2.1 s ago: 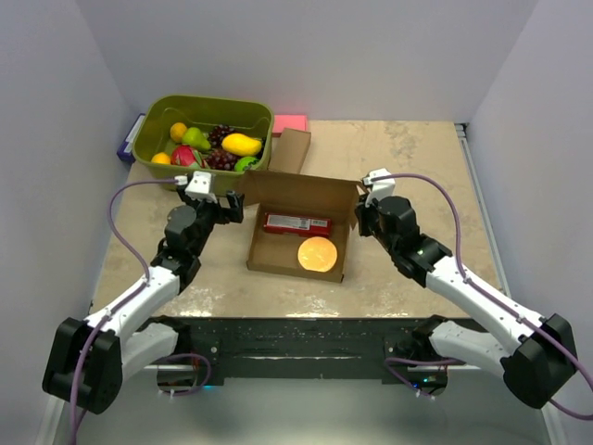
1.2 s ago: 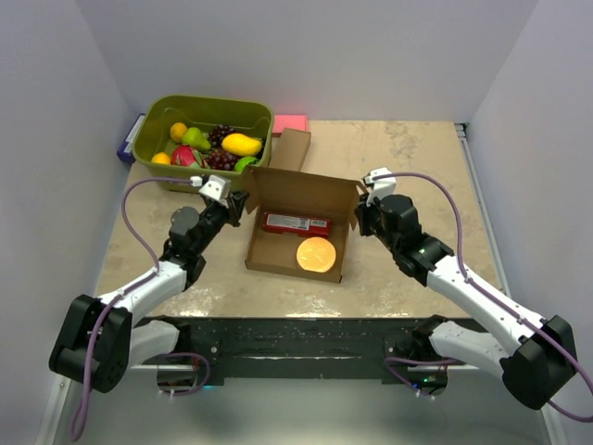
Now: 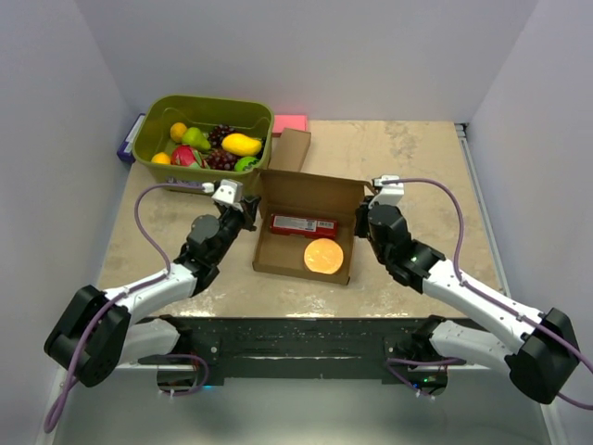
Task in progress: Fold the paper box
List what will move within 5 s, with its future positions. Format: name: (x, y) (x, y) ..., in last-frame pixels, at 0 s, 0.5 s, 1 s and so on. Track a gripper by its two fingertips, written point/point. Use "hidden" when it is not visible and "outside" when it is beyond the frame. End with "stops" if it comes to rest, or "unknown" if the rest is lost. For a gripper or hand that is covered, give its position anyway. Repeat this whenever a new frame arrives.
brown cardboard box with lid: (308, 225) (307, 230) (305, 240) (302, 242) (301, 245) (300, 246) (300, 246) (301, 246) (302, 247) (304, 247) (303, 252)
robot's left gripper: (260, 196)/(260, 196) (262, 203)/(262, 203) (262, 222)/(262, 222) (256, 232)/(256, 232) (254, 233)/(254, 233) (246, 242)/(258, 245) (237, 249)/(260, 253) (225, 243)/(248, 249) (265, 215)/(290, 226) (267, 237)/(292, 247) (263, 252)/(287, 260)
robot's right gripper: (356, 210)/(357, 210) (356, 216)/(357, 216) (356, 226)/(356, 226) (345, 247)/(364, 247) (361, 252)/(383, 253) (331, 212)/(352, 213) (310, 229)/(328, 229) (310, 230)/(330, 229) (317, 233)/(336, 231) (325, 256)/(342, 254) (327, 271)/(344, 269)

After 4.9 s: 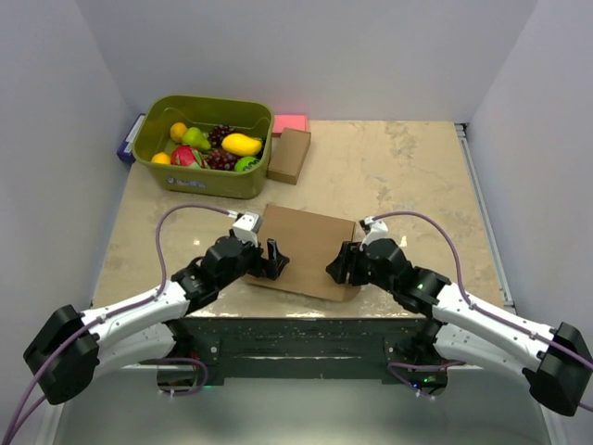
brown cardboard box with lid: (303, 252) (302, 253) (302, 253) (302, 253) (302, 253) (300, 253) (300, 260) (303, 266) (306, 270) stops
robot's left gripper: (264, 250)/(288, 258) (264, 252)/(288, 260) (263, 232)/(287, 240) (262, 246)/(285, 254) (256, 228)/(281, 235) (254, 233)/(278, 239) (248, 226)/(272, 231) (237, 253)/(261, 252) (243, 253)/(264, 251) (248, 260)/(265, 258) (248, 260)/(266, 259)
robot's right gripper: (327, 268)/(343, 267) (328, 273)/(346, 272) (337, 257)/(353, 257) (343, 269)/(353, 269) (336, 264)/(357, 266) (338, 266)/(347, 268) (348, 266)/(349, 267) (352, 268)/(352, 268) (356, 267)/(357, 268) (348, 262)/(369, 268) (335, 263)/(356, 267)

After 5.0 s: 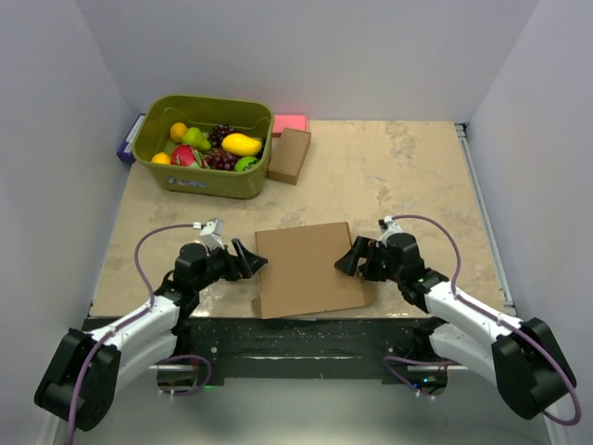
brown cardboard box with lid: (309, 270) (296, 266) (293, 264) (295, 263) (297, 262) (298, 262) (300, 260) (305, 260) (309, 259) stops
robot's left gripper: (248, 260)/(266, 259) (247, 261)/(265, 260) (235, 252)/(257, 250) (240, 256)/(261, 253) (245, 262)/(263, 257) (249, 265)/(266, 260) (254, 264)/(268, 259) (261, 265)/(273, 260) (268, 258)/(279, 253) (269, 264)/(278, 254) (269, 266)/(276, 254)
robot's right gripper: (336, 263)/(357, 267) (331, 262)/(341, 264) (335, 258)/(336, 259) (339, 258)/(341, 259) (341, 259)/(343, 259) (342, 259)/(344, 260) (343, 259)/(344, 260) (343, 255)/(352, 258) (323, 240)/(346, 235) (285, 296)/(309, 269) (281, 305)/(305, 277)

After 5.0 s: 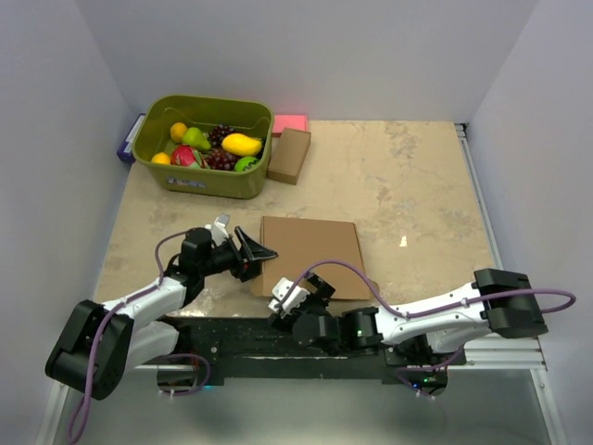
brown cardboard box with lid: (312, 259) (312, 257) (312, 256) (309, 254) (306, 249) (313, 247) (321, 245) hidden hidden (300, 222) (298, 221)
robot's left gripper: (269, 266)/(276, 254) (270, 268)/(277, 255) (269, 268)/(275, 256) (269, 273)/(271, 258) (266, 268)/(266, 253) (274, 263)/(276, 249) (258, 259)/(268, 254) (216, 219)/(242, 223) (201, 224)/(231, 227) stops
robot's right gripper: (281, 304)/(305, 276) (286, 294)/(308, 270) (293, 284)/(306, 269) (290, 287)/(305, 265) (285, 277)/(299, 258) (293, 272)/(306, 249) (315, 268)/(326, 246) (309, 270)/(318, 246) (306, 246)/(313, 223) (288, 226)/(296, 203) (270, 229)/(277, 207)

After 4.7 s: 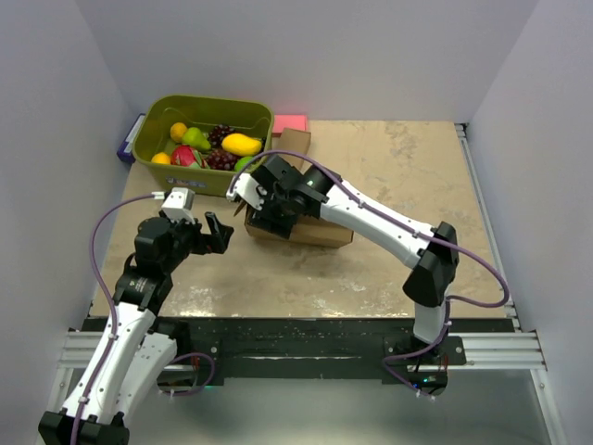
brown cardboard box with lid: (300, 222) (297, 220) (295, 217) (293, 213) (293, 211) (293, 211) (294, 211) (295, 211) (296, 211) stops
robot's left gripper: (202, 225)/(231, 228) (201, 224)/(231, 228) (202, 225)/(231, 228) (204, 224)/(233, 228) (208, 194)/(237, 199) (217, 179)/(243, 188) (225, 177)/(244, 184) (235, 179)/(243, 182) (244, 180)/(244, 180) stops
robot's right gripper: (278, 230)/(285, 208) (270, 227)/(278, 200) (269, 214)/(281, 182) (266, 183)/(286, 149) (329, 187)/(362, 172) (345, 200)/(376, 191) (350, 205)/(366, 200) (356, 205)/(359, 204) (354, 205)/(355, 205) (353, 202)/(353, 202) (349, 199)/(350, 199)

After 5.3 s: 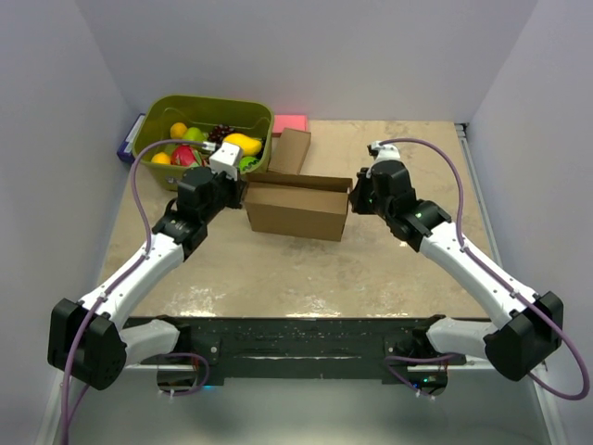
robot's left gripper: (245, 182)/(246, 182) (243, 189)/(255, 193) (246, 185)/(255, 187) (246, 184)/(252, 186) (245, 184)/(251, 185) (246, 184)/(252, 186) (247, 184)/(252, 186) (239, 189)/(257, 195) (229, 183)/(249, 191) (238, 190)/(247, 194) (246, 192)/(247, 193)

